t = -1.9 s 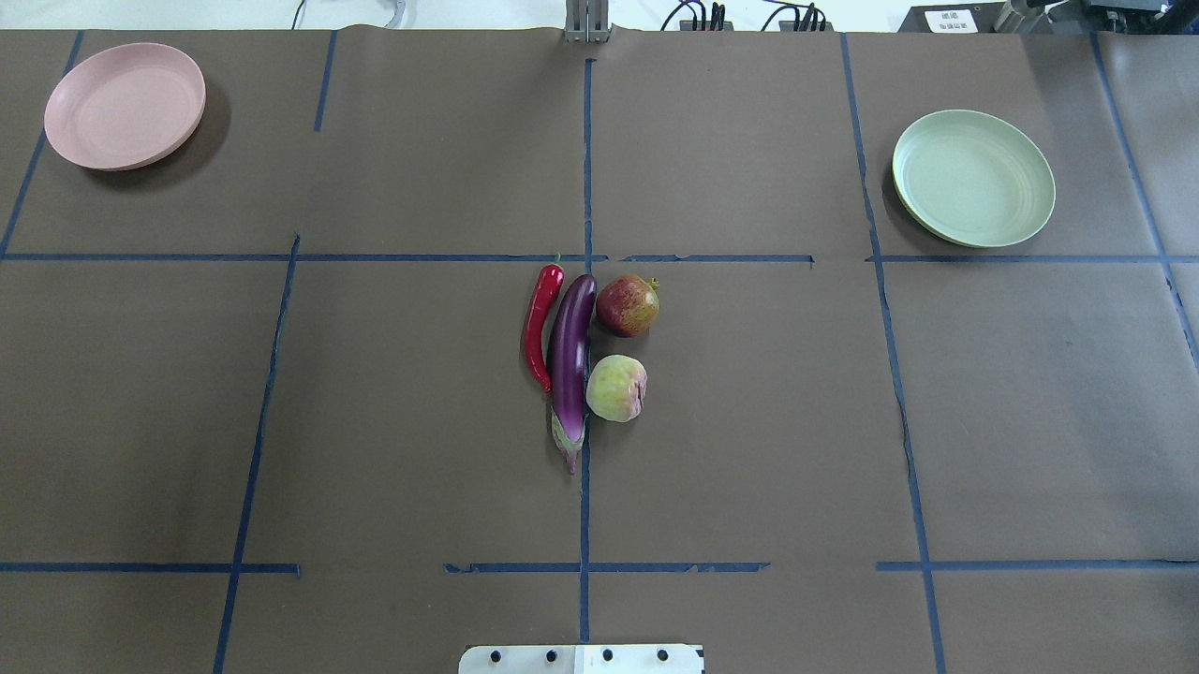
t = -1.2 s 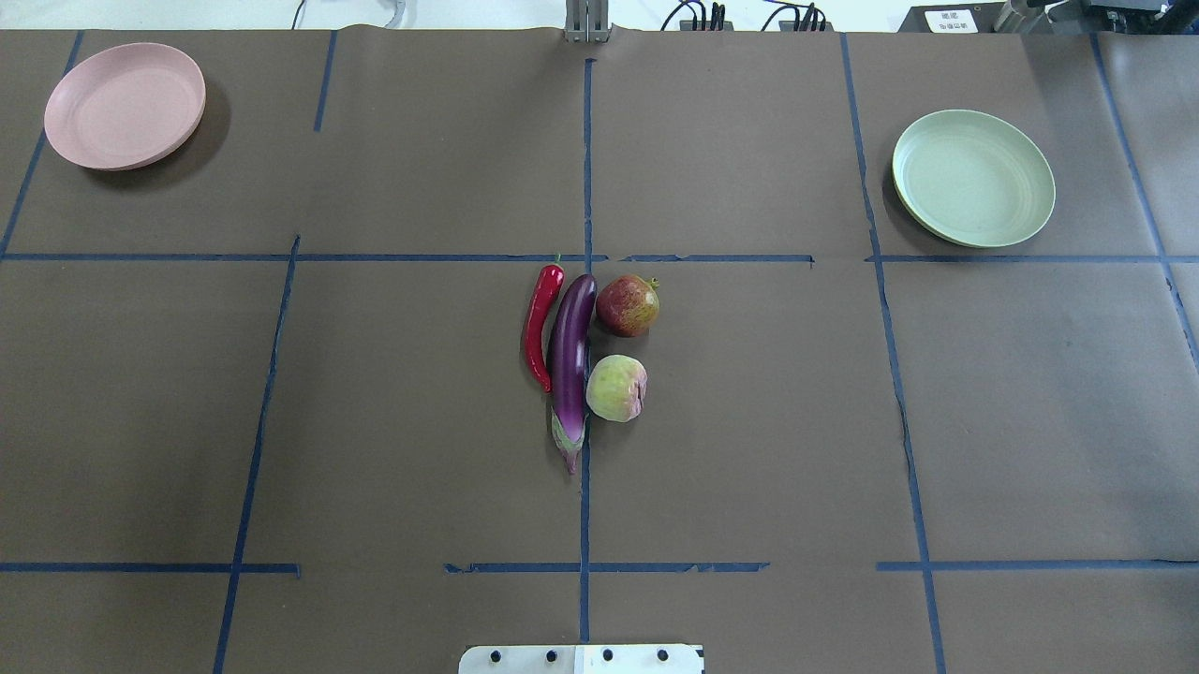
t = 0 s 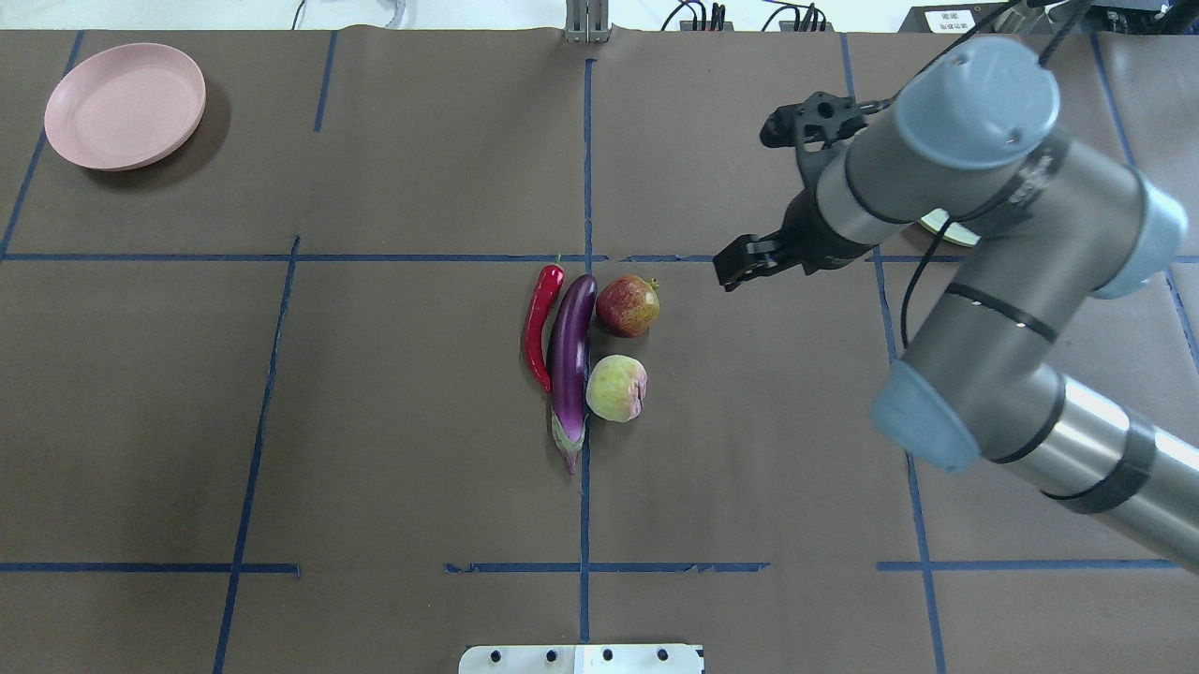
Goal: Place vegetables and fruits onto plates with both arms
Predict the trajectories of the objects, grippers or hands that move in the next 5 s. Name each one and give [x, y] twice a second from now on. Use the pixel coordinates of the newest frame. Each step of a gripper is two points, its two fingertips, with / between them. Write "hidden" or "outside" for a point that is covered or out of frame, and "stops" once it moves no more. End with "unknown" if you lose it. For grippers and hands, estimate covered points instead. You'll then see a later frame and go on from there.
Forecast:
pale green peach: [616, 388] [616, 388] [616, 388] [616, 388] [616, 385] [645, 335] [812, 223] [931, 178] [1003, 174] [1009, 189] [1004, 200]
robot's right gripper: [727, 284]/[799, 268] [587, 318]/[659, 303] [575, 363]/[645, 345] [579, 388]/[647, 368] [582, 395]/[644, 376] [609, 342]/[664, 329] [768, 219]/[821, 198] [935, 161]/[979, 139] [982, 174]/[1024, 161] [985, 189]/[1027, 178] [1011, 168]/[1069, 155]

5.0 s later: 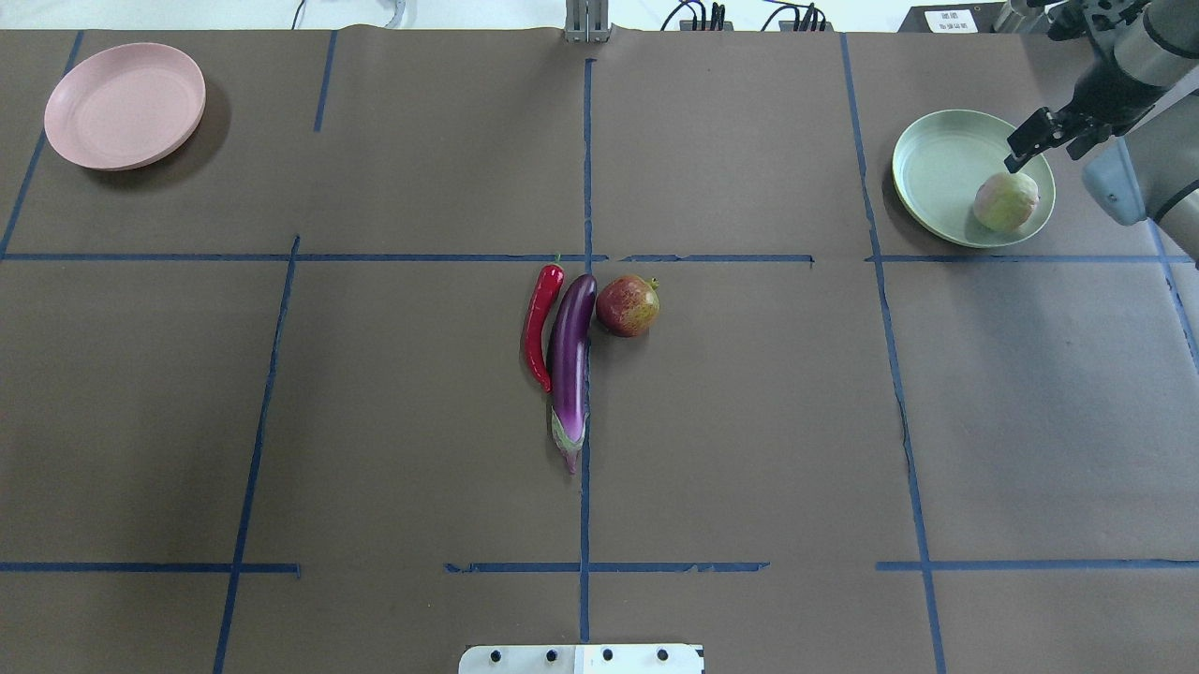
purple eggplant: [570, 369] [570, 369] [570, 369] [570, 369] [570, 369] [570, 369] [570, 369] [567, 367] [543, 332] [464, 209] [268, 73]
robot's left gripper: outside outside outside outside [134, 229]/[204, 242] [368, 357]/[442, 364] [511, 391]/[582, 388] [535, 397]/[591, 396] [549, 381]/[573, 380] [463, 252]/[484, 248] [253, 109]/[274, 109]
robot's right gripper: [1008, 170]/[1065, 157] [1101, 146]/[1164, 138] outside outside outside outside outside outside outside stops

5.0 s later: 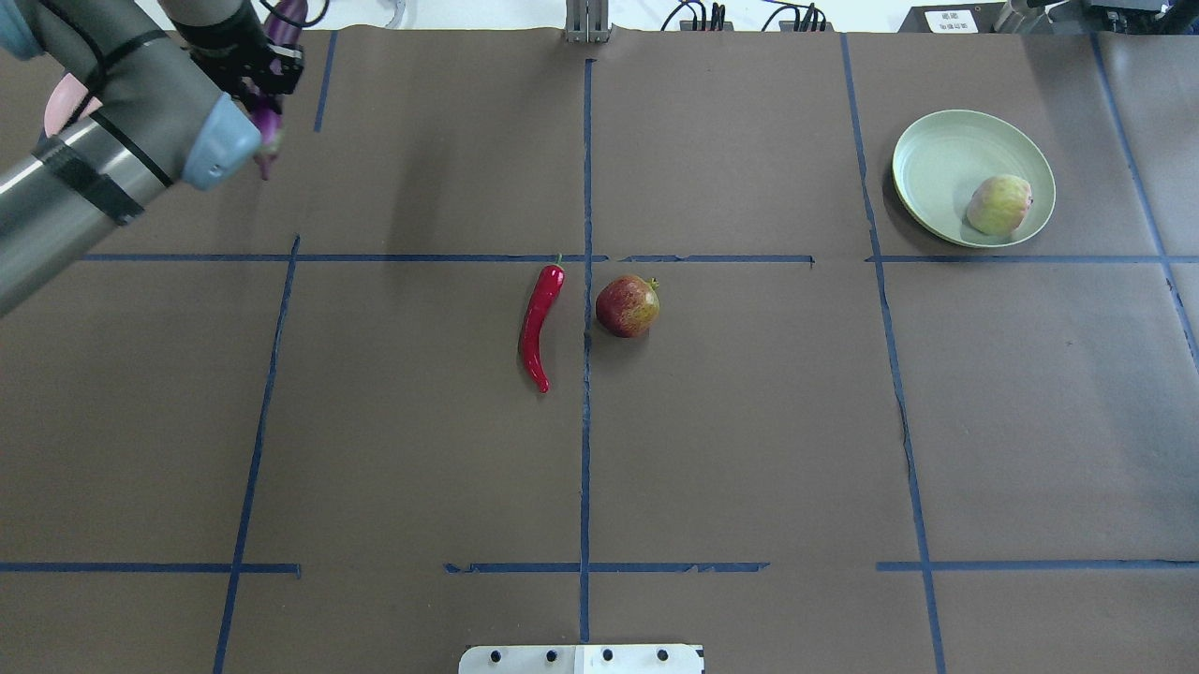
purple eggplant: [275, 73] [140, 78] [113, 84] [100, 90] stops
red pomegranate: [628, 305] [628, 305] [628, 305] [628, 305] [628, 305] [628, 305] [628, 305] [637, 307] [629, 307] [651, 254] [775, 173]
robot's left gripper: [265, 114]/[286, 113] [112, 101]/[132, 104] [28, 82]/[76, 97] [12, 79]/[76, 99] [32, 74]/[96, 90] [81, 89]/[143, 90] [104, 105]/[166, 103] [105, 107]/[166, 106] [104, 110]/[165, 109] [108, 117]/[168, 115] [114, 120]/[174, 119]
robot's right gripper: outside outside outside [1079, 228]/[1141, 218] [852, 228]/[918, 225] [694, 242]/[762, 244] [613, 268]/[683, 272] [603, 305]/[670, 306] [593, 307]/[659, 308] [606, 265]/[668, 268] [729, 159]/[793, 157]

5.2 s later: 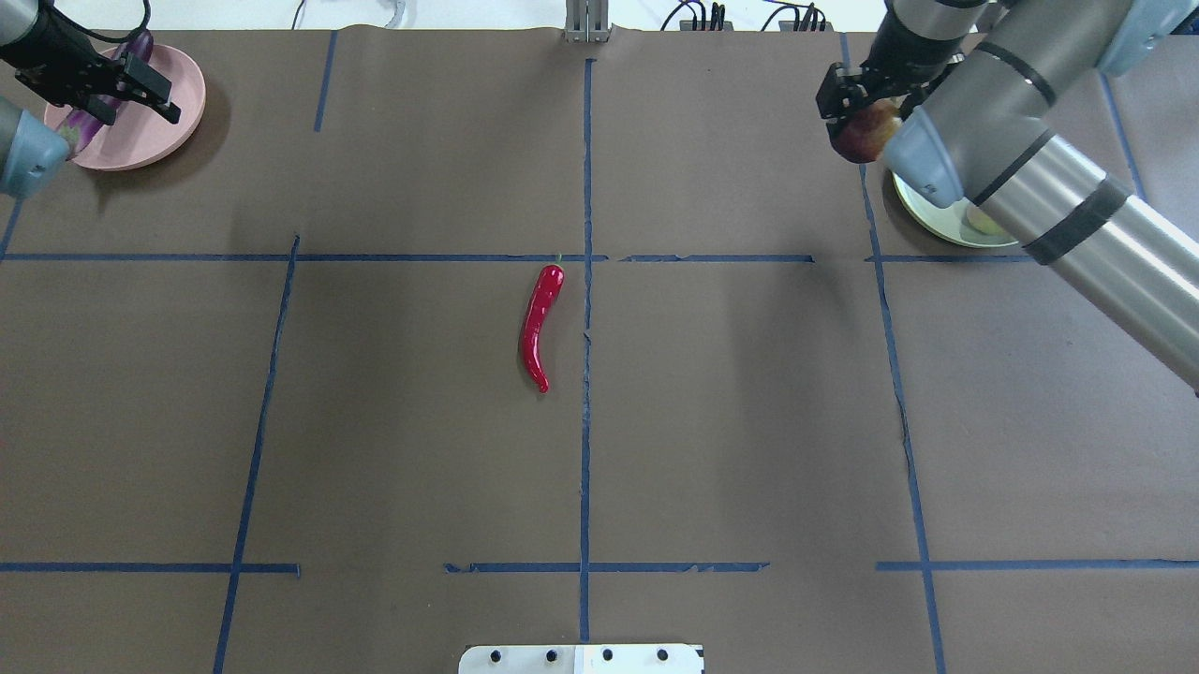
red pomegranate: [866, 131] [917, 150] [950, 165] [944, 172] [938, 178] stops
red chili pepper: [540, 326] [540, 326] [540, 326] [540, 326] [540, 326] [540, 326] [541, 326] [541, 319] [473, 224] [280, 113] [126, 72]
robot's left gripper: [115, 120]/[176, 119] [118, 119]/[177, 118] [124, 117]/[184, 115] [213, 151]/[274, 141] [356, 230]/[417, 226] [473, 294]/[536, 297] [511, 337]/[565, 341] [525, 339]/[547, 341] [462, 248]/[478, 245] [266, 130]/[283, 127] [99, 91]/[116, 91]
robot's right gripper: [827, 137]/[889, 129] [918, 169]/[969, 156] [945, 150]/[1003, 138] [1042, 102]/[1103, 96] [1177, 189]/outside outside stops

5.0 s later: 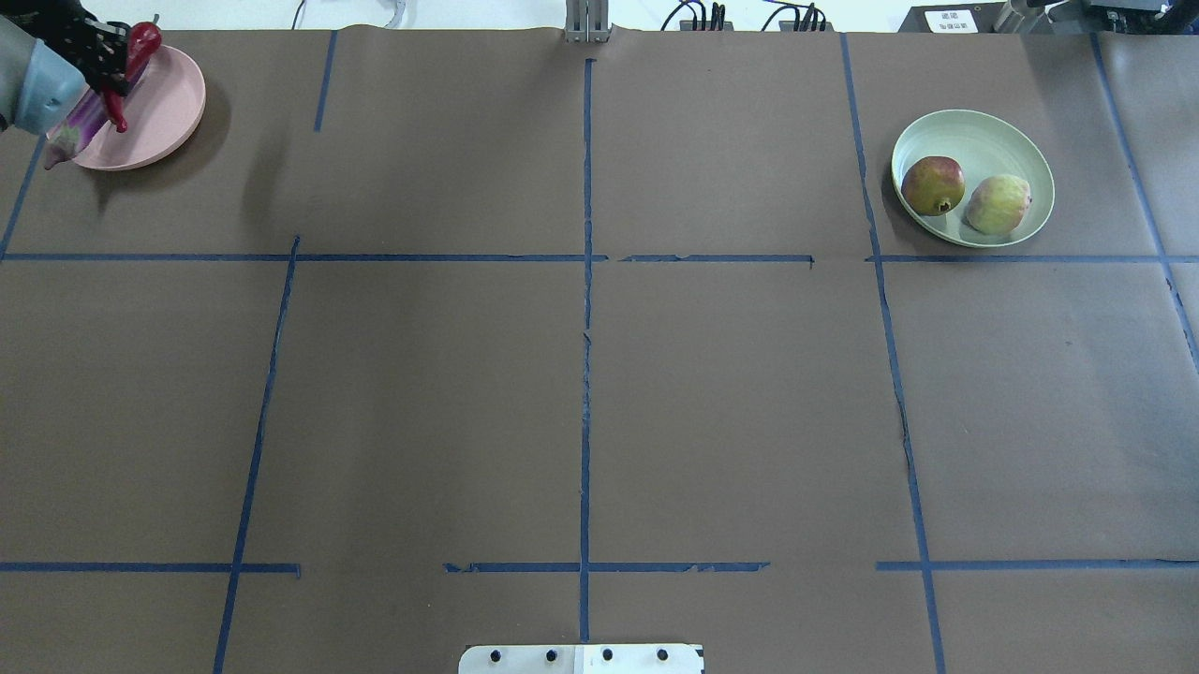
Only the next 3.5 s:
red chili pepper: [127, 71] [97, 91] [119, 118] stops
robot's left gripper: [107, 92]/[124, 92] [46, 86]/[65, 87] [16, 72]/[85, 80] outside/[0, 91] outside outside outside outside

